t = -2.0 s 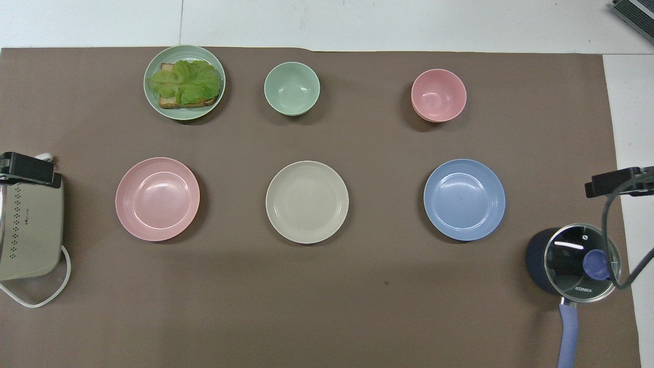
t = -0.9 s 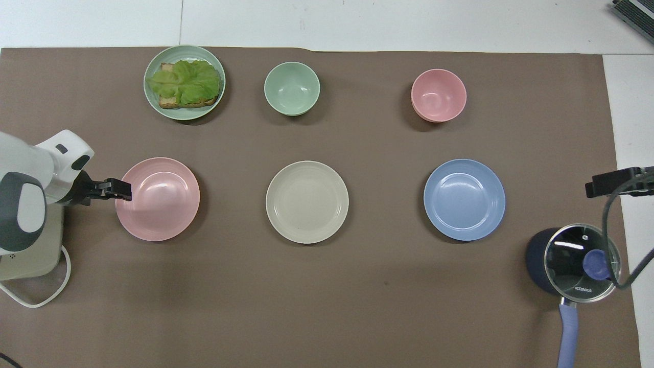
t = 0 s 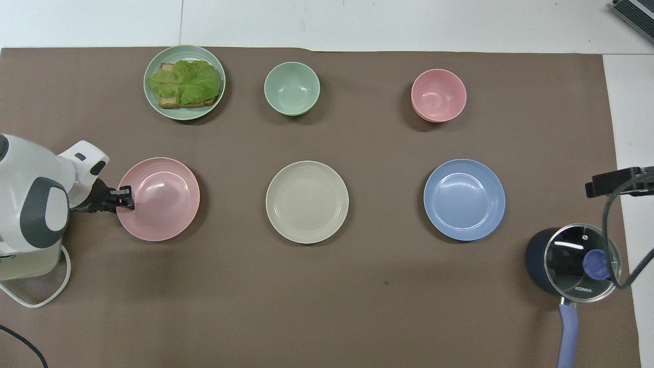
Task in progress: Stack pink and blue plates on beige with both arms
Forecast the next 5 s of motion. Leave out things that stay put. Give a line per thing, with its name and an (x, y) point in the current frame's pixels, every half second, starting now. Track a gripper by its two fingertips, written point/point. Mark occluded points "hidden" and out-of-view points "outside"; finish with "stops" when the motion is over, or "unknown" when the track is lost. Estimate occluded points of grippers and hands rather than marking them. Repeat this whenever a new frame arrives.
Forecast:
pink plate: (157, 199) (157, 190) (190, 176) (279, 174) (309, 197) (308, 202) stops
robot's left gripper: (134, 206)/(116, 210) (116, 201)/(114, 201) (145, 190)/(143, 190) (242, 188)/(240, 189) (275, 211)/(274, 212) (276, 213)/(266, 217) (257, 193)/(220, 207) (120, 173)/(69, 182) (61, 172)/(3, 179) (57, 173)/outside (57, 173)/outside
robot's right gripper: (650, 187)/(592, 190) (650, 188)/(592, 190) (651, 188)/(592, 190) (652, 186)/(593, 189) (585, 174)/(537, 180) (529, 176)/(492, 188) (523, 182)/(489, 194) (514, 189)/(486, 200) (499, 195)/(493, 197) (504, 191)/(501, 192) (508, 187)/(506, 187)

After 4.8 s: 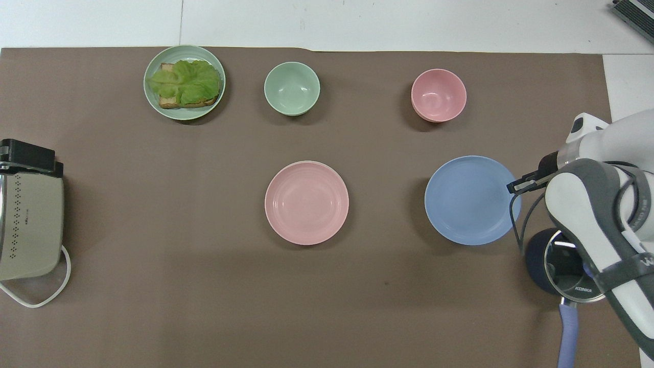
blue plate: (472, 200) (428, 195) (361, 192) (330, 188) (313, 190) (308, 195) stops
robot's right gripper: (513, 187)/(510, 188) (471, 189)/(469, 189) (402, 194)/(399, 194) (372, 194)/(370, 194) (354, 197)/(352, 197) (348, 201)/(345, 201) (348, 201)/(346, 200) (357, 201)/(339, 199) (419, 164)/(380, 160) (493, 143)/(449, 140) (569, 150)/(518, 148)

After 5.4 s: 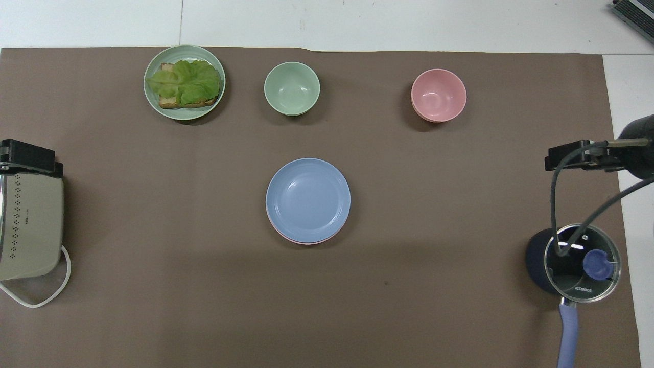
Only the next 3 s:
robot's right gripper: (604, 164)/(548, 163) (624, 190)/(566, 191) (631, 193)/(572, 193) stops

